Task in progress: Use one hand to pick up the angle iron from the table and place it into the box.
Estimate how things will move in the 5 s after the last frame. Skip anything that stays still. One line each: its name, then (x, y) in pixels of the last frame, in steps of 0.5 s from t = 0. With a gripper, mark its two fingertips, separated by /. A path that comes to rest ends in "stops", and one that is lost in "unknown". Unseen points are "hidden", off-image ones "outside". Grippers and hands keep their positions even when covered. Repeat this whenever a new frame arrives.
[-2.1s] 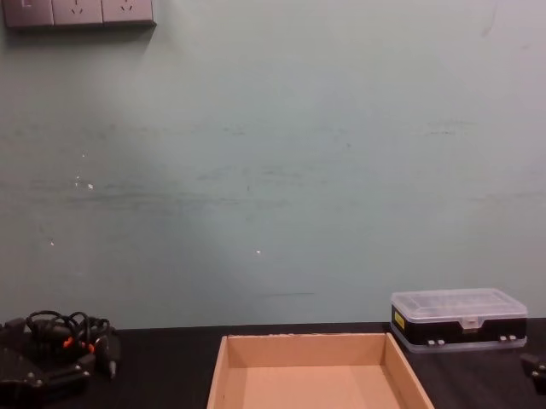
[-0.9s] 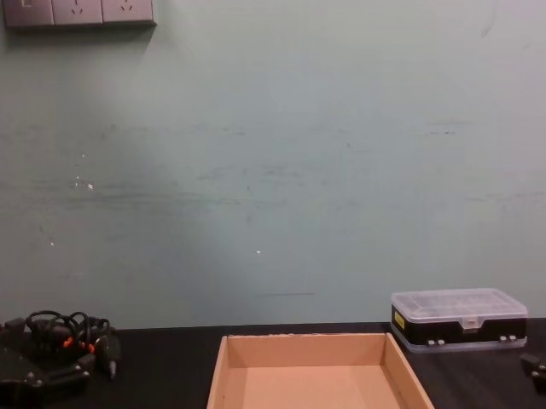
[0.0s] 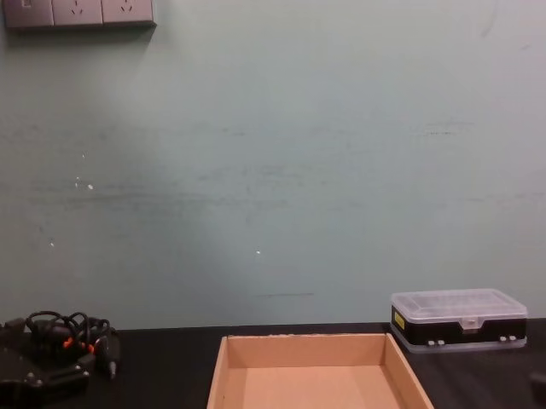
silver metal angle bracket: hidden hidden hidden hidden hidden hidden hidden (439, 397) (393, 352) (364, 362) (348, 374)
robot's right gripper: (541, 393)/outside outside outside outside outside outside outside (429, 407)/(453, 385) (394, 345)/(417, 332) (359, 351)/(381, 341) (346, 372)/(367, 361)

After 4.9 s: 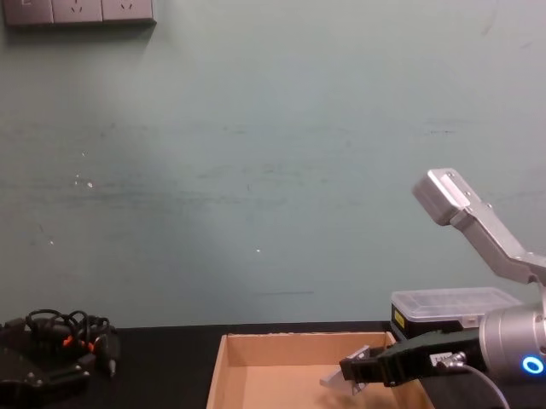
silver metal angle bracket: (348, 372) (350, 382) (352, 394) stops
robot's right gripper: (347, 371)/(368, 360) (345, 372)/(369, 359) (335, 377)/(380, 354) (336, 371)/(383, 345) (331, 359)/(381, 328) outside outside outside outside outside outside

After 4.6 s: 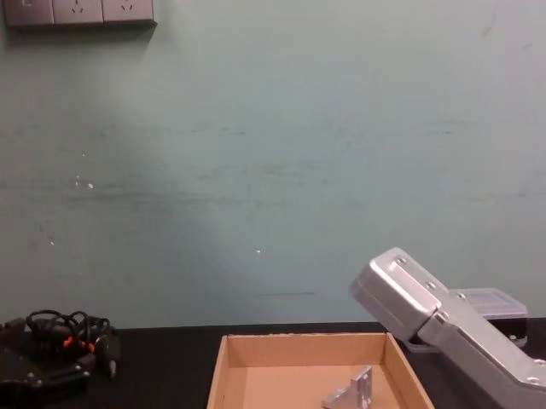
silver metal angle bracket: hidden hidden hidden (293, 393) (297, 382) (296, 392) (297, 391) hidden hidden hidden (305, 405)
robot's right gripper: outside outside outside (279, 390)/(301, 369) (277, 387)/(299, 370) (278, 397)/(300, 380) (280, 396)/(302, 378) (268, 405)/(312, 370) (266, 406)/(314, 369) (266, 381)/(313, 345) outside/(309, 369)

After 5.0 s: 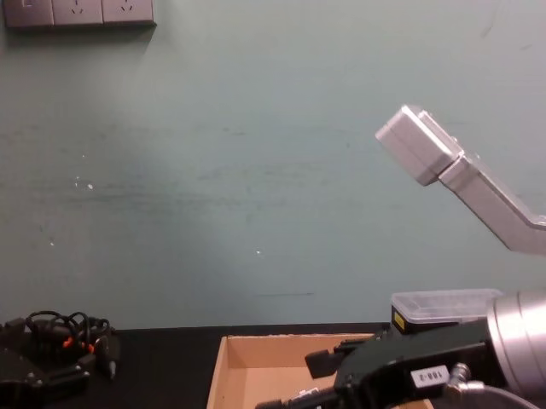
robot's right gripper: outside/(309, 369) outside outside outside outside outside outside outside outside outside outside

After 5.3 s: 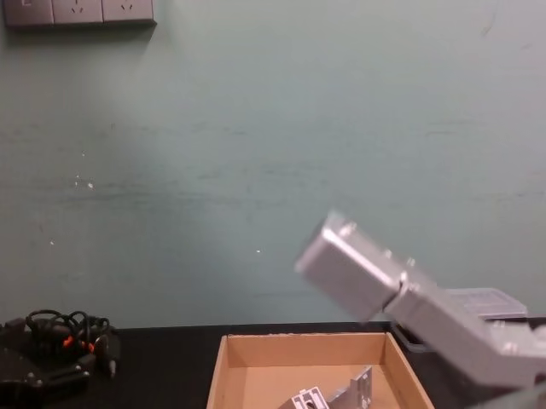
silver metal angle bracket: hidden (292, 407) (293, 370) (279, 369) (264, 367) (257, 367) (257, 371) (258, 379) (261, 388) (265, 396) (268, 403)
robot's right gripper: outside outside/(295, 405) (291, 368)/(296, 356) (260, 372)/(266, 362) (260, 366)/(267, 359) (257, 365)/(264, 358) (257, 371)/(265, 365) (256, 380)/(263, 375) (254, 380)/(263, 374) (244, 388)/(269, 369) (237, 393)/(277, 364)

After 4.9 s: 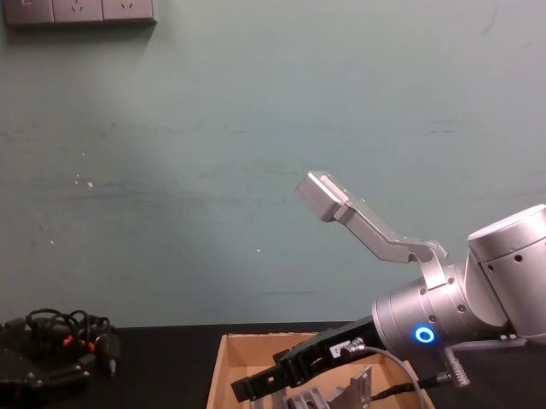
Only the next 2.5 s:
robot's right gripper: (237, 393)/(276, 364) (237, 387)/(276, 356) (248, 362)/(291, 325) (333, 368)/(387, 326) (392, 397)/(453, 348) (389, 393)/(449, 345)

